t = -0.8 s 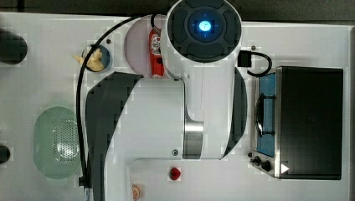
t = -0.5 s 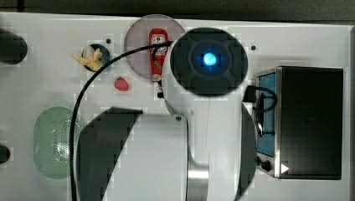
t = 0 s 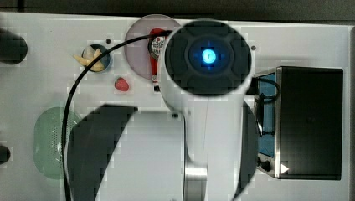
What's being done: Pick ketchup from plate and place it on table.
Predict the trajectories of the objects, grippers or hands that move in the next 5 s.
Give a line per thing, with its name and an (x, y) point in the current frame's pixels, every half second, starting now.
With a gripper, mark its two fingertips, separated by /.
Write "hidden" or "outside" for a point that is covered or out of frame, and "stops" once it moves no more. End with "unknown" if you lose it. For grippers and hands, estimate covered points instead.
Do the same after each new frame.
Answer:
red ketchup bottle: (158, 54) hidden hidden hidden (158, 54) hidden (157, 51) (157, 52) (173, 54) (194, 64) (197, 93)
gripper: (200, 113)/(171, 86) (184, 97)/(159, 79) (174, 80)/(148, 72) (170, 69)/(146, 64) (170, 67)/(147, 64) (170, 62)/(149, 61) (166, 55)/(150, 54) (169, 59)/(153, 58) (177, 46)/(157, 41) (205, 73)/(185, 66) (201, 119)/(184, 113)

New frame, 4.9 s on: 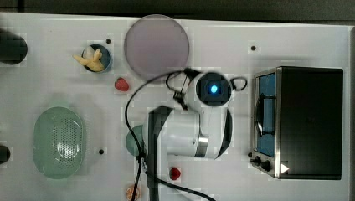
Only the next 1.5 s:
red ketchup bottle: (197, 92) (196, 94) (195, 96) (193, 98)
gripper: (202, 109)/(185, 103) (196, 132)/(180, 126) (200, 127)/(178, 119) (204, 112)/(182, 99)

